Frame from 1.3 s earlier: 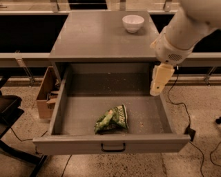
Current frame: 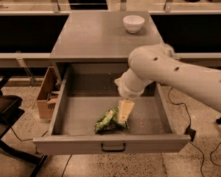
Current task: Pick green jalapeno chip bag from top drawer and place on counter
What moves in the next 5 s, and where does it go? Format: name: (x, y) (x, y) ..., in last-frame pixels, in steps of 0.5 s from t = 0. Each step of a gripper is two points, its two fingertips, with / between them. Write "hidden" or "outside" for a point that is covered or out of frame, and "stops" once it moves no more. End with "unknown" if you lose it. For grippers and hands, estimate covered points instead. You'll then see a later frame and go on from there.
robot gripper: (121, 121)/(116, 82) (111, 131)/(105, 92) (106, 135)/(99, 101) (105, 135)/(97, 108) (105, 133)/(97, 110) (105, 133)/(97, 106) (107, 131)/(98, 98) (110, 128)/(101, 91) (114, 125)/(103, 84) (125, 115)/(115, 72) (127, 113)/(118, 73)

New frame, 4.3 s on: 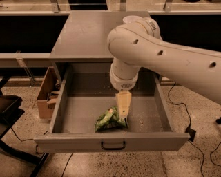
green jalapeno chip bag: (112, 119) (112, 119) (112, 119) (112, 119) (112, 119) (112, 119) (112, 120) (112, 114) (118, 103) (125, 76) (123, 50)
robot gripper: (123, 118)/(114, 74) (127, 113)/(117, 72) (127, 114)/(118, 76) (122, 123)/(114, 85) (116, 131)/(109, 94) (113, 132)/(107, 98) (108, 131)/(104, 108) (110, 120)/(109, 114) (116, 107)/(114, 102) (121, 80)/(119, 75) (119, 55)/(118, 50)

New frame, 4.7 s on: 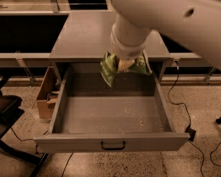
green jalapeno chip bag: (125, 66) (122, 42) (120, 34) (118, 33) (114, 30) (106, 34) (100, 36) stops
robot gripper: (121, 71)/(119, 65) (118, 47)/(117, 42) (117, 40)/(115, 34) (115, 38)/(113, 33) (111, 34)/(110, 29) (103, 37)/(102, 33) (98, 39)/(97, 34) (96, 38)/(94, 33) (96, 42)/(95, 28) (97, 49)/(95, 19) (100, 44)/(99, 10)

